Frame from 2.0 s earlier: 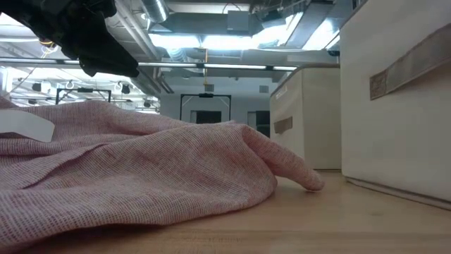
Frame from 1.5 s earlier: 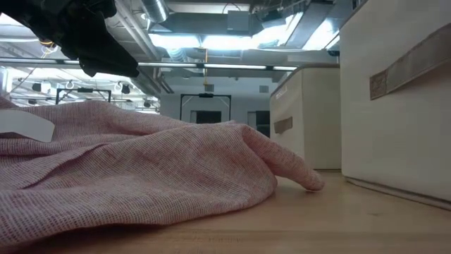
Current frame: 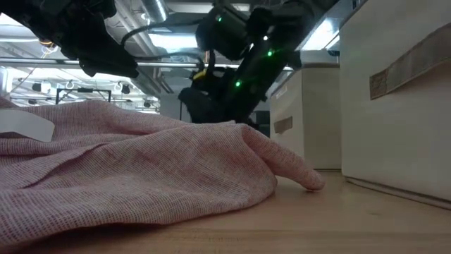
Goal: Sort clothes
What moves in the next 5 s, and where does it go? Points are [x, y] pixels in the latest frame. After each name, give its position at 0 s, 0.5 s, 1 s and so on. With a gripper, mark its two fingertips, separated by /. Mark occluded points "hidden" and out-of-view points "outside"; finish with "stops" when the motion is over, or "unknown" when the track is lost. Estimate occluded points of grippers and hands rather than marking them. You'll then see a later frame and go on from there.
gray sock with blue toe: [14, 121] [14, 121] [14, 121] [14, 121] [14, 121] [14, 121] [14, 121] [14, 121] [14, 121] [13, 122] [21, 88]
robot's left gripper: [138, 74]/[137, 67] [138, 74]/[137, 67] [138, 75]/[137, 67] [138, 75]/[137, 67] [138, 74]/[137, 67] [139, 74]/[138, 67] [146, 50]/[141, 39] outside outside outside outside
robot's right gripper: [188, 150]/[207, 152] [190, 167]/[196, 168] [205, 97]/[206, 97] outside outside outside outside outside [163, 15]/[179, 32] [156, 30]/[174, 47] [150, 18]/[166, 41]

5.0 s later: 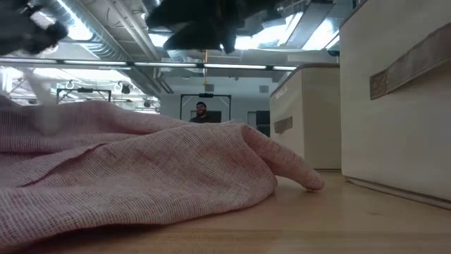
gray sock with blue toe: [21, 88] [90, 39] [141, 32] [146, 32] [185, 33] [247, 34] [309, 36] hidden hidden hidden hidden
robot's left gripper: outside outside outside outside outside [83, 37]/[69, 24] [79, 53]/[64, 41] [67, 57]/[51, 43] [18, 70]/outside outside outside
robot's right gripper: [150, 18]/[166, 41] outside/[152, 18] outside/[127, 11] [117, 2]/[118, 4] outside outside outside outside outside outside [157, 78]/[165, 87]

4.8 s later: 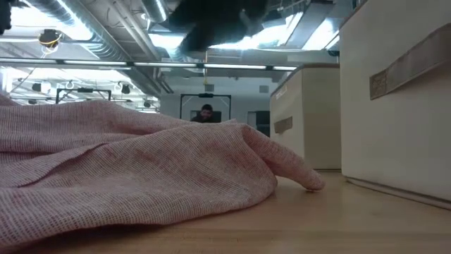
pink woven shirt: [130, 169] [130, 171] [187, 180] [179, 177] [170, 174] [166, 172] [163, 167] [160, 137] [218, 85] [316, 27] hidden
robot's left gripper: outside outside [87, 175]/[79, 181] [39, 84]/[19, 70] [19, 183]/outside [116, 174]/[110, 165] [142, 143]/[137, 127] [60, 112]/[42, 92] [49, 120]/[34, 106] [52, 122]/[39, 109] [60, 121]/[51, 107]
robot's right gripper: outside/[183, 34] [103, 121]/[129, 117] [136, 138]/[156, 122] [139, 96]/[159, 97] [109, 181]/[134, 160] [89, 177]/[124, 160] [107, 174]/[119, 169] [134, 140]/[140, 136] [183, 6]/[187, 8] outside outside

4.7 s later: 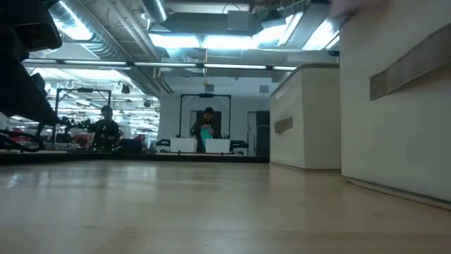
robot's left gripper: [57, 122]/[46, 109] [62, 120]/[53, 106] [69, 120]/[64, 106] [87, 122]/[85, 110] [88, 122]/[86, 112] [86, 124]/[82, 113] [87, 124]/[83, 114] [90, 122]/[84, 114] [107, 108]/[101, 106] [122, 97]/[120, 94] [127, 51]/[122, 42]
robot's right gripper: outside outside outside outside outside outside outside outside outside [354, 15]/[352, 17] [372, 4]/[370, 7]

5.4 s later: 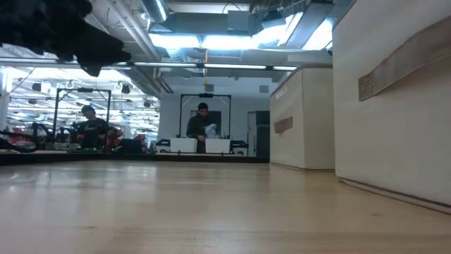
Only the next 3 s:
robot's left gripper: [129, 54]/[122, 43] [127, 69]/[125, 62] [123, 67]/[120, 60] stops
robot's right gripper: [371, 12]/[369, 14] [371, 17]/[368, 20] [370, 24]/[368, 26] stops

